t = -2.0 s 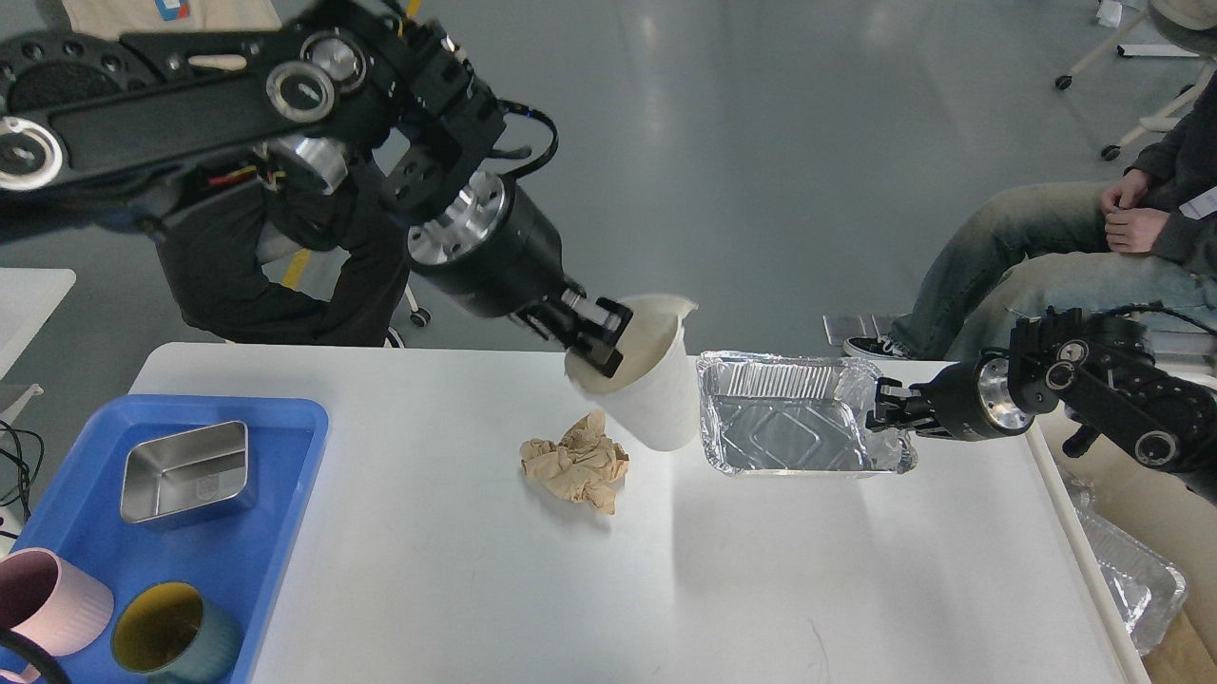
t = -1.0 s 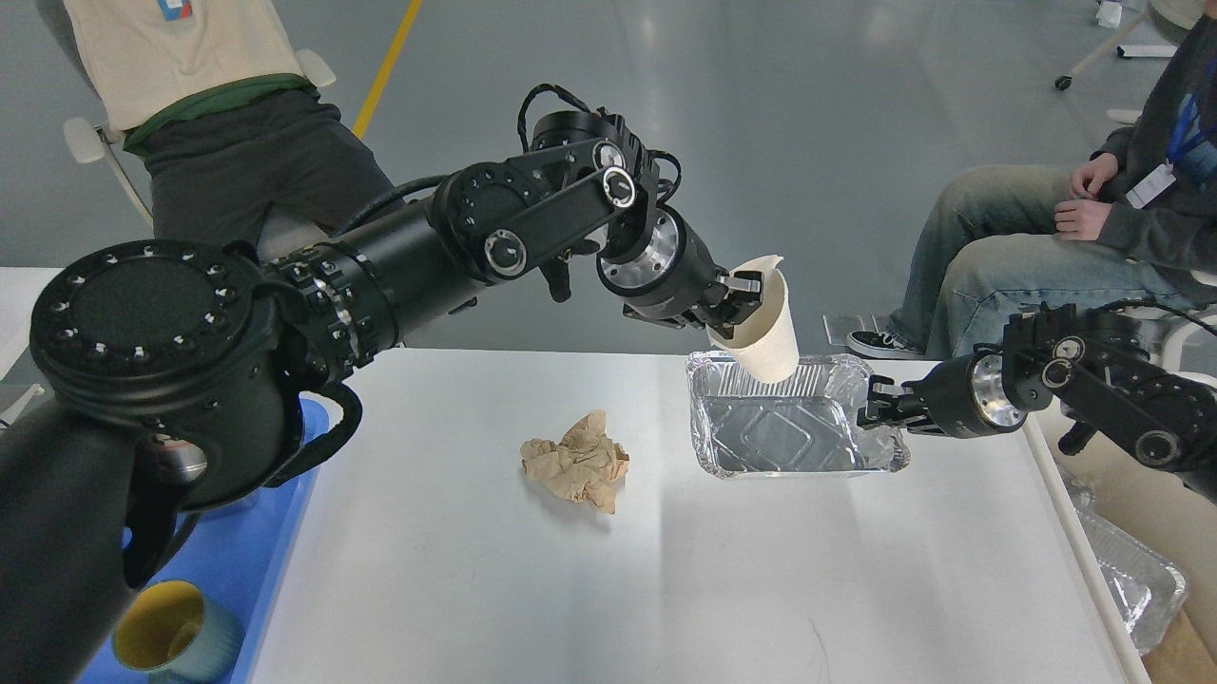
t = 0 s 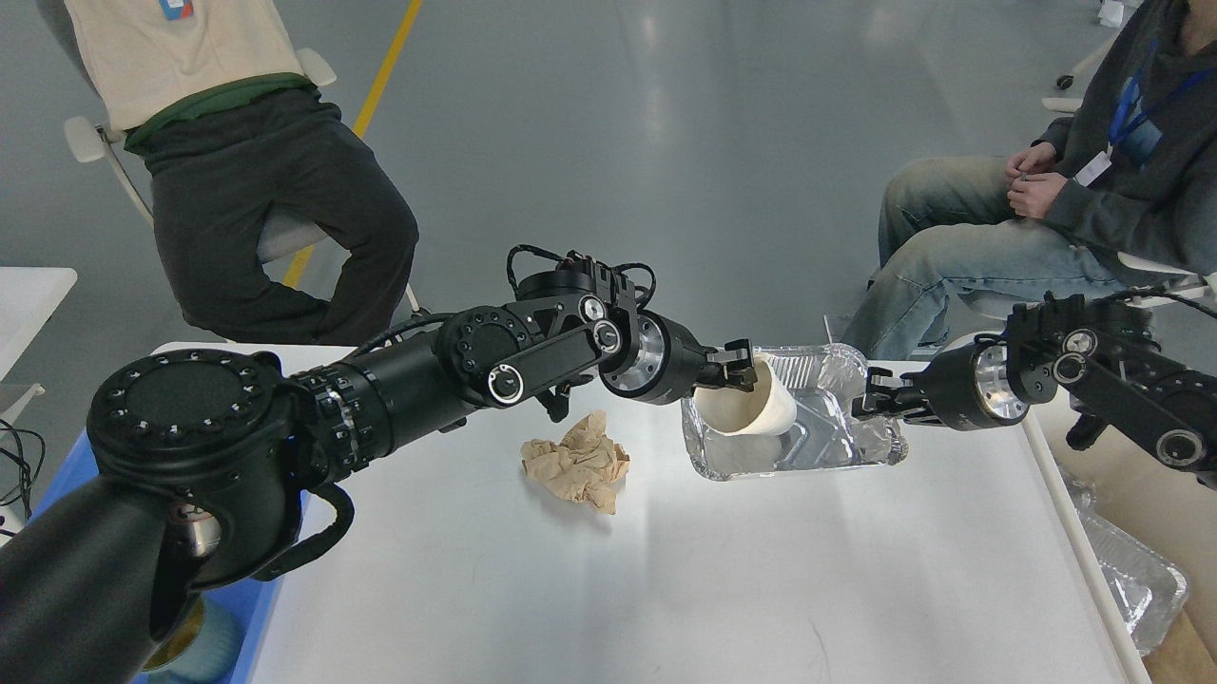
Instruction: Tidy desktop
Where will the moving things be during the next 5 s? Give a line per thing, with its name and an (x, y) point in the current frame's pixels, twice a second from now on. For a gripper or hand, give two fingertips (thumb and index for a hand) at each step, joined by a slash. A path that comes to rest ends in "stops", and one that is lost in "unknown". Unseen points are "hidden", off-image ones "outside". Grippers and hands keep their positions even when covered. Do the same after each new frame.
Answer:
white paper cup: (747, 401) (769, 411) (792, 422) (789, 422) (789, 422) (772, 424) (795, 419) (815, 420) (819, 427) (824, 433) (825, 439)
aluminium foil tray: (789, 414) (786, 415) (784, 416) (783, 420) (781, 422) (768, 426) (793, 422) (814, 425) (818, 430) stops
crumpled brown paper: (576, 466) (576, 466) (576, 466) (576, 466) (576, 466) (576, 466) (576, 466) (581, 466) (588, 466) (596, 465) (601, 464)
hand of person in dark hoodie on the left: (1029, 163)/(1010, 175) (1019, 158)/(1002, 176) (1009, 153)/(994, 177) (1012, 152)/(996, 177) (1021, 161)/(1004, 182) (1033, 161)/(1012, 181) (1039, 163)/(1022, 184) (1048, 164)/(1030, 184) (1053, 165)/(1036, 184) stops
hand of person in dark hoodie on the right: (1023, 175)/(1010, 184) (1023, 169)/(1007, 179) (1023, 162)/(1004, 174) (1017, 171)/(1004, 183) (1025, 179)/(1010, 188) (1031, 182)/(1017, 192) (1044, 177)/(1029, 190) (1053, 176)/(1038, 189) (1058, 178)/(1043, 191) stops
robot's left gripper: (762, 366)/(689, 383) (798, 289)/(725, 316) (814, 226)/(738, 263) (733, 200)/(656, 238) (265, 258)/(193, 295) (56, 233)/(3, 301) (351, 307)/(284, 335) (563, 415)/(498, 416) (602, 461)/(538, 452) (617, 469)/(556, 457) (609, 476)/(567, 467)
robot's right gripper: (848, 403)/(848, 403) (846, 405)/(846, 405) (847, 406)/(847, 406) (845, 410)/(845, 410) (845, 414)/(845, 414) (829, 416)/(829, 416) (849, 414)/(849, 414) (884, 420)/(884, 420) (886, 429)/(886, 429) stops

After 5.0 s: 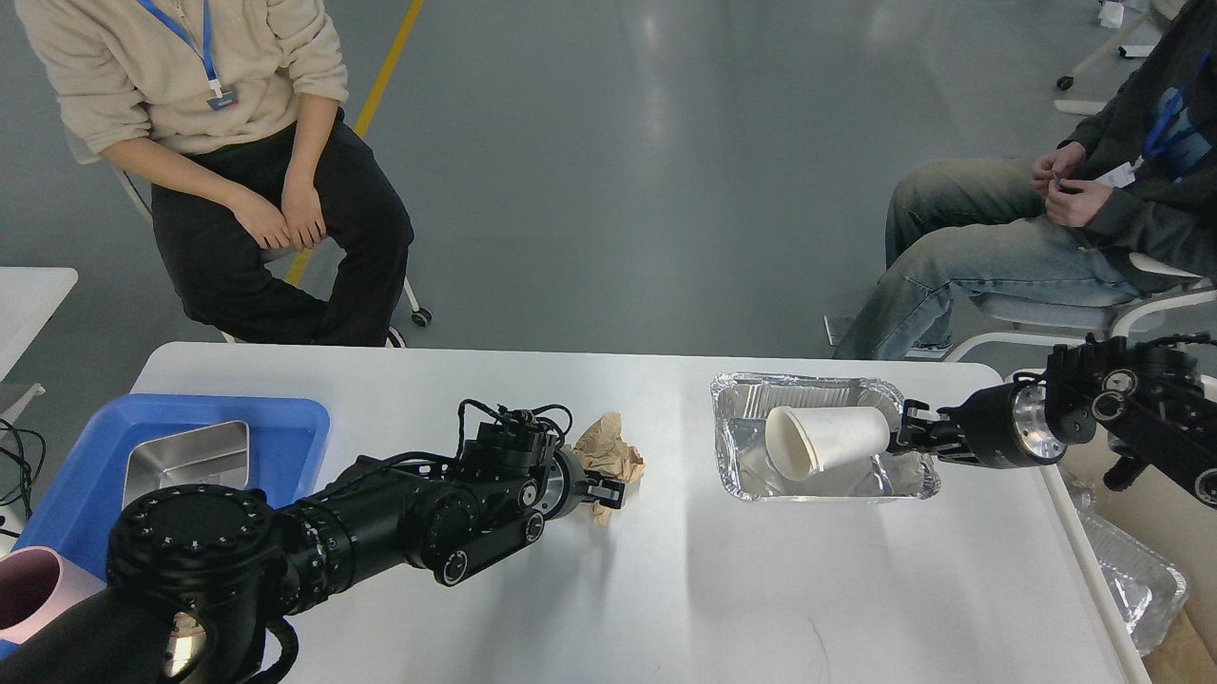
crumpled brown paper: (601, 464) (610, 469) (590, 416) (601, 219) (717, 198) (805, 349) (781, 382) (775, 398) (747, 420) stops
hand of person in beige sweater on the right: (287, 228)/(297, 247) (288, 233)/(298, 254) (289, 236)/(298, 256) (289, 234)/(296, 255) (285, 226)/(295, 247) outside outside (243, 120)/(243, 154) (287, 245)/(300, 266) (285, 247)/(299, 268) (297, 220)/(308, 243)
robot's left gripper: (609, 476)/(566, 467) (595, 479)/(595, 479) (564, 447)/(564, 447) (562, 154)/(562, 154) (672, 169)/(672, 169) (779, 353)/(779, 353) (769, 387)/(738, 380) (799, 389)/(720, 372) (826, 355)/(744, 344) (814, 224)/(735, 255) (462, 123)/(477, 203)

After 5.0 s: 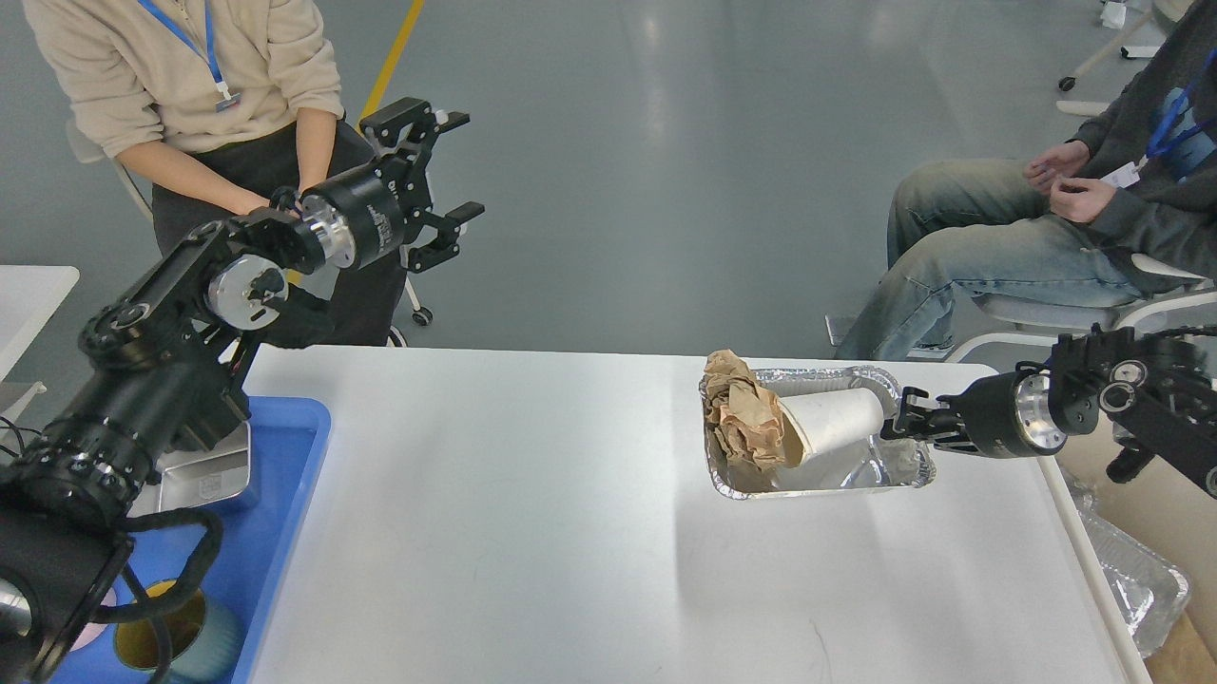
white paper cup: (821, 424) (825, 420) (829, 422) (841, 416) (983, 402) hidden hidden (1211, 528) (1190, 562) (1148, 652) hidden
aluminium foil tray: (816, 433) (818, 430) (823, 429) (834, 426) (968, 410) (1179, 424) (1201, 469) (1189, 493) (1159, 535) (1129, 579) (1129, 579)
crumpled brown paper: (743, 412) (747, 409) (753, 408) (764, 405) (891, 385) (1167, 398) (1206, 456) (1196, 470) (1158, 503) (1105, 553) (1105, 553)
hand of person in beige sweater on the right: (297, 220)/(308, 243) (286, 242)/(299, 263) (287, 241)/(299, 262) (287, 243)/(299, 264) (287, 241)/(299, 264) (285, 245)/(299, 266) (285, 245)/(299, 266) (287, 245)/(299, 266) stops
hand of person in dark hoodie on the right: (1065, 182)/(1052, 192) (1063, 181)/(1050, 192) (1063, 179)/(1050, 192) (1059, 175)/(1053, 192) (1084, 159)/(1059, 176) (1077, 163)/(1050, 168) (1068, 172)/(1048, 179) stops
robot's left gripper: (463, 123)/(477, 202) (410, 235)/(454, 299) (406, 250)/(451, 312) (404, 257)/(450, 318) (419, 255)/(463, 317) (414, 251)/(460, 312) (416, 246)/(463, 306) (421, 242)/(468, 303) (419, 254)/(466, 314) (412, 250)/(459, 310) (414, 236)/(462, 297)
robot's right gripper: (876, 424)/(876, 424) (880, 423)/(880, 423) (884, 423)/(884, 423) (892, 421)/(892, 421) (1013, 405)/(1013, 405) outside outside outside outside outside (1036, 239)/(967, 290)

